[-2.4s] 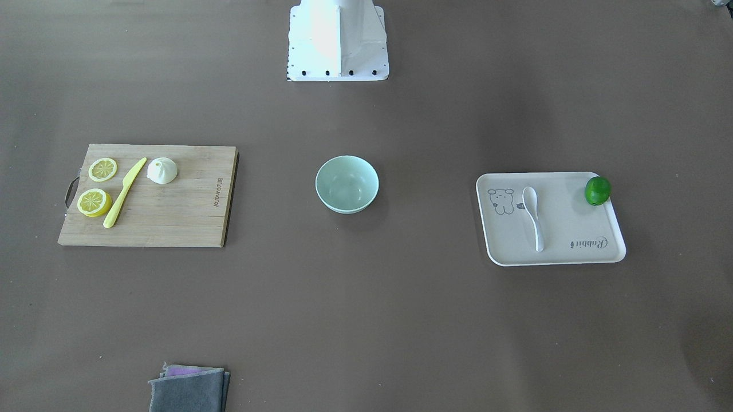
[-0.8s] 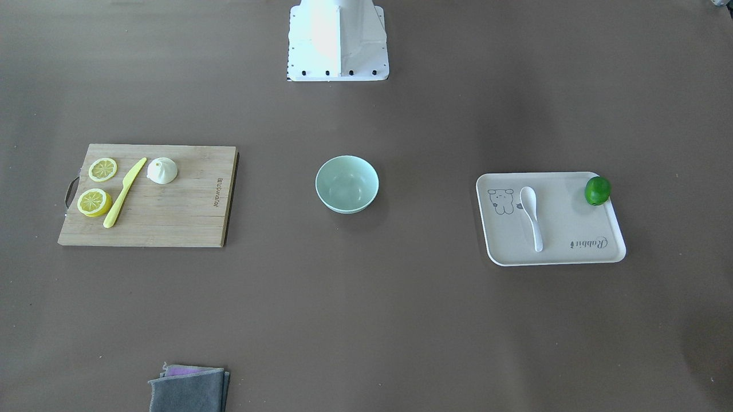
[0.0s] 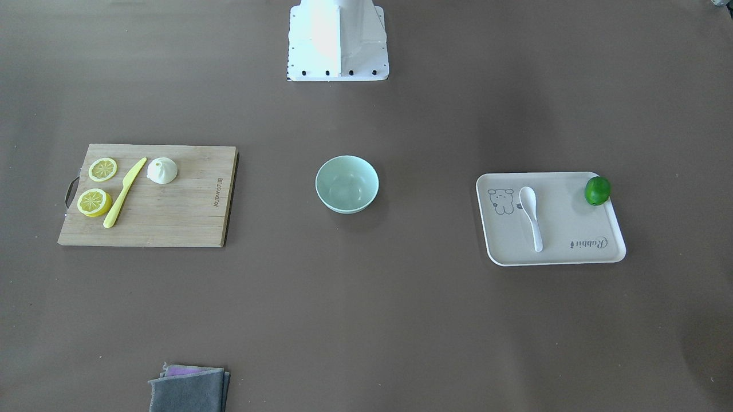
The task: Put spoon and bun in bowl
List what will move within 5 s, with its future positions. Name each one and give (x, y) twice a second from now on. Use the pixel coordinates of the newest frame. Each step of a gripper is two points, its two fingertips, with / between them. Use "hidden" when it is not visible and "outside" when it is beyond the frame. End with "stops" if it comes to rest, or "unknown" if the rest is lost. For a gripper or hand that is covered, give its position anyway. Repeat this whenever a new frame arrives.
white spoon: (531, 215) (531, 215) (531, 215) (531, 215) (531, 215) (531, 215) (531, 215) (531, 215) (531, 215) (530, 215) (517, 210)
robot's left gripper: outside outside outside outside/(725, 153) (720, 185)/(674, 174) (646, 212)/(601, 205) (597, 217)/(555, 214) (569, 227)/(528, 226) (553, 236)/(515, 234) (541, 237)/(521, 236) (532, 234)/(524, 233)
robot's right gripper: outside outside outside outside outside outside outside outside (9, 178)/outside (17, 179)/outside (35, 181)/outside

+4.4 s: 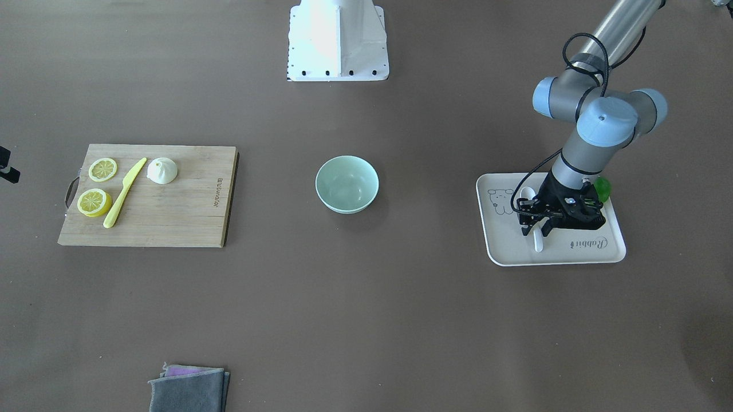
white spoon: (531, 215) (518, 211) (506, 207) (469, 204) (426, 202) (412, 199) (403, 197) (391, 195) (371, 193) (352, 190) (347, 183)
white bun: (163, 171) (163, 171) (163, 171) (163, 171) (163, 171) (164, 171) (165, 171) (171, 171) (184, 171) (197, 171) (201, 171)
robot's left gripper: (544, 237)/(519, 235) (533, 235)/(525, 235) (513, 227)/(505, 227) (471, 228)/(462, 228) (431, 227)/(422, 227) (404, 220)/(395, 220) (401, 219)/(392, 219) (395, 220)/(387, 220) (362, 228)/(353, 228) (350, 215)/(342, 216) (351, 204)/(343, 204)
robot's right gripper: (17, 179)/outside (30, 181)/outside (88, 188)/(38, 200) (155, 181)/(110, 191) (183, 174)/(141, 181) (179, 171)/(139, 177) (177, 171)/(143, 175) (179, 168)/(164, 170) (193, 166)/(183, 168) (202, 169)/(195, 170) (204, 170)/(198, 171)

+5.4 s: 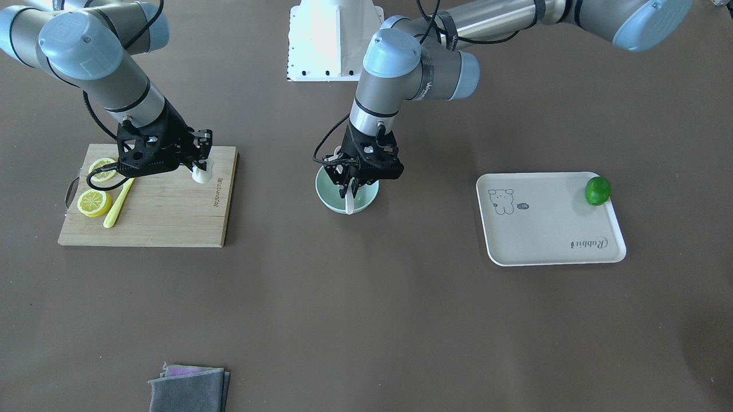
white spoon: (345, 176) (348, 199) stops
white bun: (203, 171) (212, 170) (255, 170) (297, 169) (313, 171) (328, 172) (342, 174) stops
robot's left gripper: (347, 199)/(339, 199) (358, 199)/(328, 198) (422, 224)/(376, 220) (533, 251)/(482, 245) (608, 259)/(554, 256) (620, 265)/(565, 262) (619, 267)/(563, 264) (618, 265)/(562, 262) (628, 264)/(573, 260) (712, 249)/(652, 245) outside/(731, 214)
robot's right gripper: (205, 170)/(198, 171) (209, 169)/(203, 170) (252, 163)/(245, 164) (300, 168)/(293, 170) (341, 190)/(334, 192) (358, 184)/(339, 189) (357, 171)/(314, 180) (273, 167)/(225, 179) (118, 194)/(60, 202) outside outside

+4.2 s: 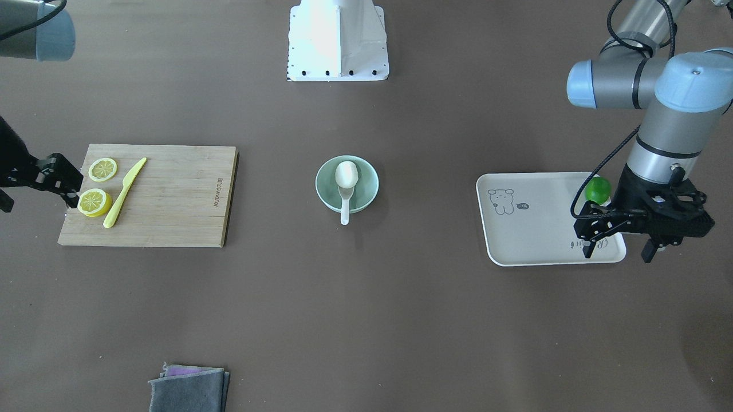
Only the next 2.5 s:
robot's left gripper: (642, 262)/(587, 257) outside/(682, 236) outside outside outside outside
robot's right gripper: (76, 204)/(15, 207) outside outside outside stops

